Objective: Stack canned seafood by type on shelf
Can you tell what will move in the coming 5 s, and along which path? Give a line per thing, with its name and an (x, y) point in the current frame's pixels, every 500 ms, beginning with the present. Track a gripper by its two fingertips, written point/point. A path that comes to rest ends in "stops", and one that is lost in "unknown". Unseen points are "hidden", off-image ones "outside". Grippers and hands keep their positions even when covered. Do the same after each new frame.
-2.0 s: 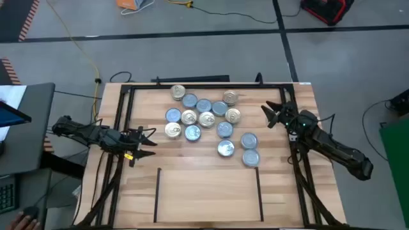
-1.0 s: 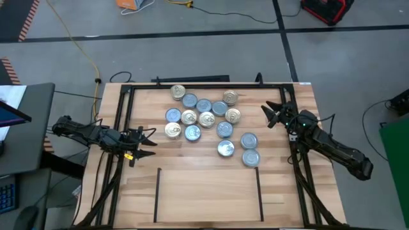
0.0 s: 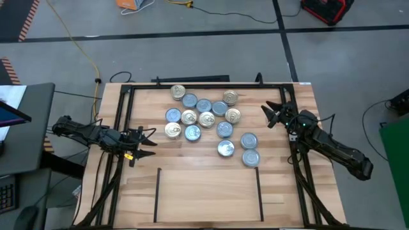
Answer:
robot's left gripper: (157, 146)/(155, 153) (157, 137)/(157, 145) (157, 132)/(157, 139) (154, 119)/(157, 125) (157, 111)/(159, 115) (167, 102)/(170, 106) (179, 103)/(182, 108) (187, 109)/(188, 113) (189, 119)/(190, 124) stops
robot's right gripper: (261, 106)/(266, 102) (261, 106)/(266, 102) (261, 106)/(266, 102) (255, 111)/(259, 107) (246, 108)/(250, 104) (240, 113)/(244, 108) (238, 113)/(242, 110) (239, 113)/(242, 110) (241, 117)/(245, 114) (247, 118)/(251, 114) (243, 112)/(246, 109)

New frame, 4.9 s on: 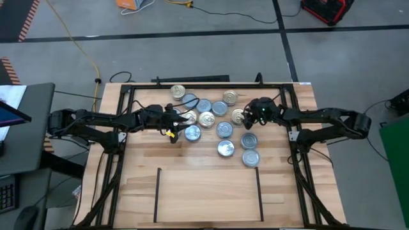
gold-lidded can with colorful label: (238, 118) (238, 117) (238, 117) (238, 117) (243, 113) (252, 103) (257, 90) stops
robot's right gripper: (242, 112)/(245, 109) (246, 116)/(249, 114) (245, 114)/(248, 112) (243, 112)/(246, 110) (245, 111)/(245, 111) (256, 107)/(257, 107) (253, 102)/(257, 100) (248, 96)/(261, 93) (249, 96)/(261, 95) (251, 92)/(263, 91) (247, 93)/(257, 91)

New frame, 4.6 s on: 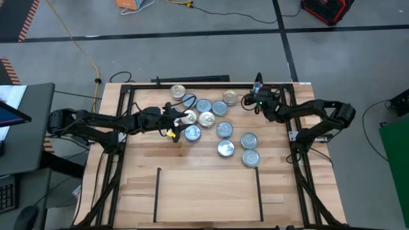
gold-lidded can with colorful label: (258, 89) (255, 91) (252, 93) (240, 107) (220, 142) (196, 165) (187, 184) (185, 188) stops
robot's left gripper: (189, 115)/(192, 124) (189, 116)/(192, 125) (189, 117)/(191, 126) (189, 133)/(187, 143) (183, 145)/(180, 156) (168, 157)/(164, 168) (160, 174)/(153, 185) (155, 175)/(148, 187) (156, 175)/(148, 186) (159, 159)/(154, 170) (168, 131)/(166, 140)
robot's right gripper: (251, 91)/(263, 90) (247, 92)/(257, 91) (248, 96)/(255, 94) (237, 116)/(241, 109) (220, 149)/(222, 139) (197, 174)/(197, 164) (188, 192)/(186, 183) (189, 194)/(187, 184) (184, 206)/(181, 189) (195, 170)/(197, 153) (223, 126)/(230, 114)

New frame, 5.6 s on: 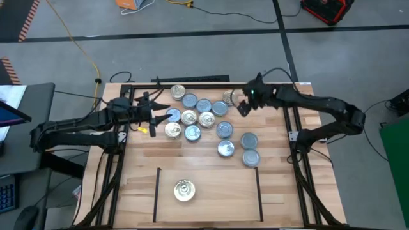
silver-blue seafood can: (224, 130) (224, 130) (224, 130) (224, 130) (224, 130) (226, 128) (233, 128) (238, 128) (237, 127) (237, 127) hidden
robot's left gripper: (170, 107)/(172, 114) (168, 101)/(171, 108) (166, 98)/(170, 105) (181, 98)/(185, 105) (181, 95)/(185, 102) (180, 93)/(183, 100) (180, 94)/(183, 101) (180, 94)/(183, 101) (182, 96)/(185, 103) (182, 98)/(185, 105) (183, 100)/(186, 107)
robot's right gripper: (240, 103)/(247, 97) (238, 100)/(245, 93) (240, 102)/(246, 95) (237, 120)/(243, 113) (230, 126)/(235, 118) (235, 125)/(240, 118) (241, 125)/(248, 119) (244, 119)/(250, 113) (239, 118)/(246, 111) (237, 126)/(237, 115) (240, 130)/(234, 120)

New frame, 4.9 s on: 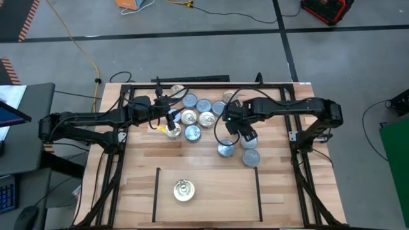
silver-blue seafood can: hidden hidden hidden hidden hidden (228, 132) (231, 150) (232, 168) (231, 177) (230, 178) (231, 181)
robot's right gripper: (239, 129)/(233, 119) (242, 129)/(235, 120) (246, 127)/(236, 120) (243, 127)/(234, 122) (241, 129)/(236, 126) (228, 129)/(227, 124) (233, 148)/(233, 146) (230, 168)/(231, 166) (229, 173)/(230, 170) (230, 176)/(233, 172) (232, 174)/(236, 170)

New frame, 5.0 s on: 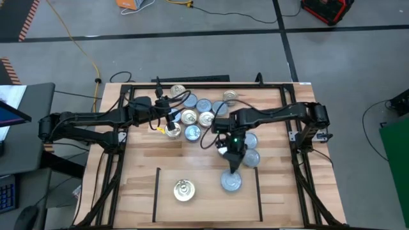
silver-blue seafood can: (219, 109) (219, 109) (219, 109) (219, 109) (219, 109) (220, 110) (222, 114) (224, 117) (224, 121) (223, 122) (228, 123)
robot's left gripper: (182, 100)/(185, 107) (182, 100)/(185, 107) (182, 100)/(185, 107) (182, 102)/(185, 109) (181, 104)/(184, 111) (174, 103)/(177, 110) (170, 103)/(172, 110) (178, 108)/(179, 115) (185, 109)/(186, 117) (189, 113)/(189, 120) (187, 110)/(188, 117)
robot's right gripper: (232, 174)/(236, 170) (230, 174)/(233, 170) (229, 180)/(232, 175) (228, 148)/(231, 141) (226, 111)/(232, 105) (220, 109)/(228, 104) (225, 116)/(232, 110) (227, 123)/(234, 118) (228, 114)/(234, 108) (228, 122)/(232, 119) (235, 118)/(235, 118)

